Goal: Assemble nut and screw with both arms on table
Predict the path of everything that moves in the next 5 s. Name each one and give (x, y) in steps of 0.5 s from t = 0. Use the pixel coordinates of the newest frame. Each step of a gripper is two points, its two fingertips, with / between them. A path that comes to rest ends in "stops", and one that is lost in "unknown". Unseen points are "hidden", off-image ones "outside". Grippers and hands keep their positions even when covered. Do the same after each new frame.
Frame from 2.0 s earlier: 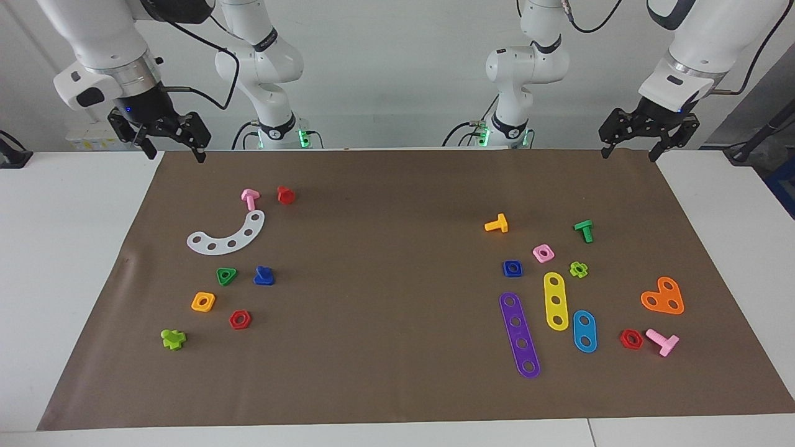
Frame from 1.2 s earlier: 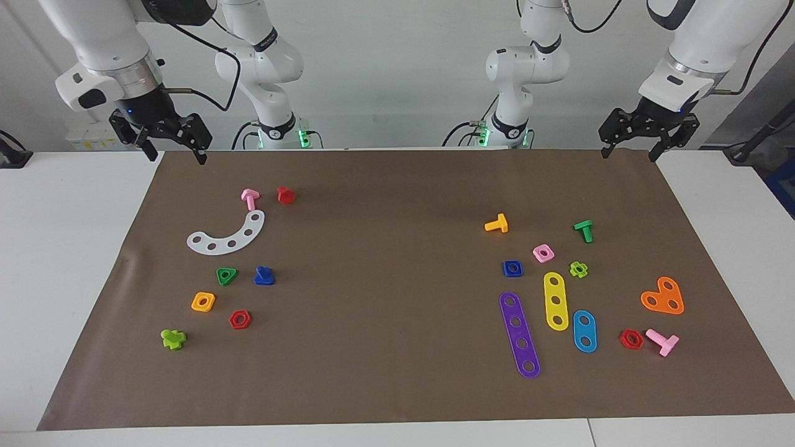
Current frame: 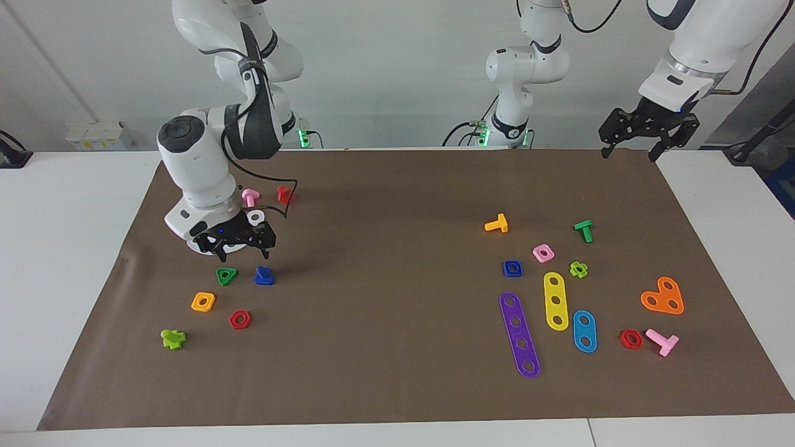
blue triangular-head screw: (263, 276) (263, 276) (263, 276) (263, 276) (263, 276) (263, 276) (263, 276) (263, 277) (261, 276) (267, 267) (321, 251)
robot's right gripper: (227, 260)/(266, 257) (239, 267)/(275, 264) (245, 270)/(275, 267) (249, 274)/(274, 271) (251, 274)/(273, 272) (253, 275)/(272, 273) (255, 275)/(270, 273) (259, 275)/(267, 274) (257, 274)/(265, 273) (265, 261)/(273, 261) (318, 247)/(326, 246)

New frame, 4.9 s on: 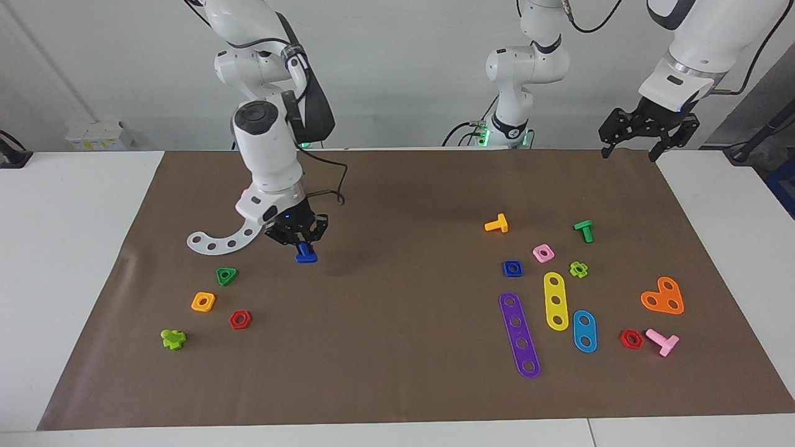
blue triangular-head screw: (306, 253) (369, 243) (393, 250) stops
robot's left gripper: (608, 154)/(653, 157) (608, 154)/(653, 157) (608, 154)/(653, 157) (608, 154)/(653, 157) (606, 154)/(651, 157) (608, 157)/(652, 159) (582, 186)/(624, 188) (531, 227)/(568, 228) (516, 258)/(550, 259) (499, 273)/(531, 273) (501, 273)/(528, 273)
robot's right gripper: (302, 251)/(310, 250) (365, 242)/(372, 241) (389, 249)/(396, 249) (391, 252)/(398, 252) (389, 254)/(396, 254) (382, 252)/(407, 251) (353, 245)/(390, 245) (267, 239)/(307, 244) (206, 188)/(249, 193) (177, 166)/(221, 171) (166, 164)/(210, 167)

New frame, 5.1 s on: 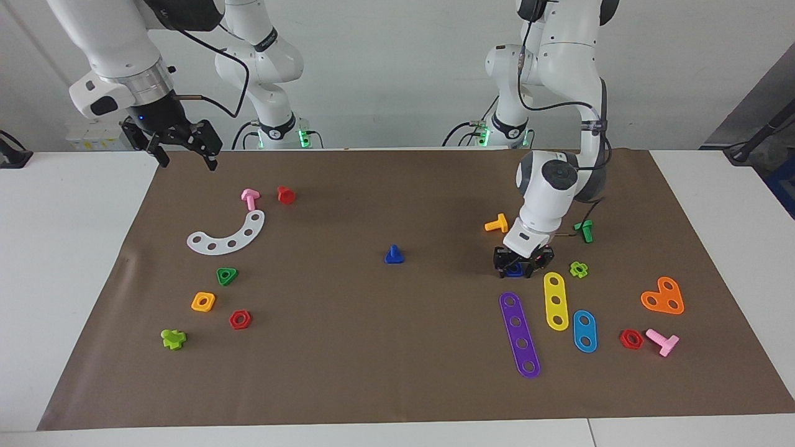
blue square nut: (514, 268) (520, 269) (484, 266) (434, 257) (412, 249) (397, 247) stops
robot's left gripper: (503, 274)/(527, 273) (513, 276)/(529, 275) (484, 276)/(501, 274) (423, 264)/(440, 263) (398, 256)/(415, 255) (389, 254)/(406, 254) stops

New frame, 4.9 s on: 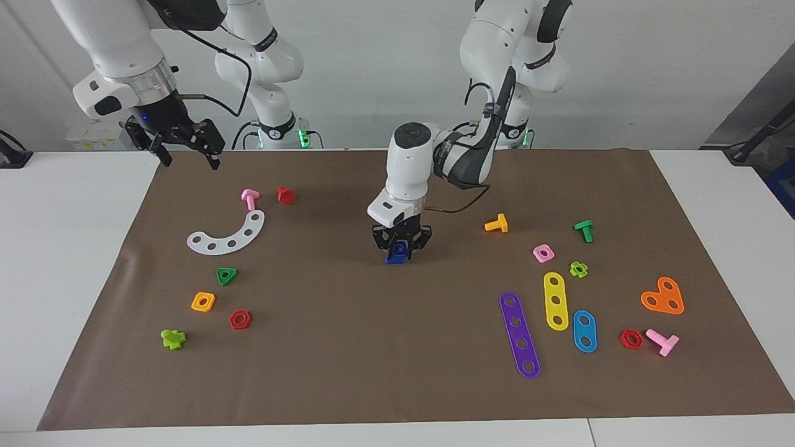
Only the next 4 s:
robot's left gripper: (390, 255)/(406, 255) (392, 251)/(408, 250) (384, 252)/(417, 250) (424, 243)/(460, 241) (513, 229)/(552, 230) (594, 190)/(639, 196) (613, 169)/(661, 175) (608, 165)/(653, 168) (607, 162)/(651, 163)

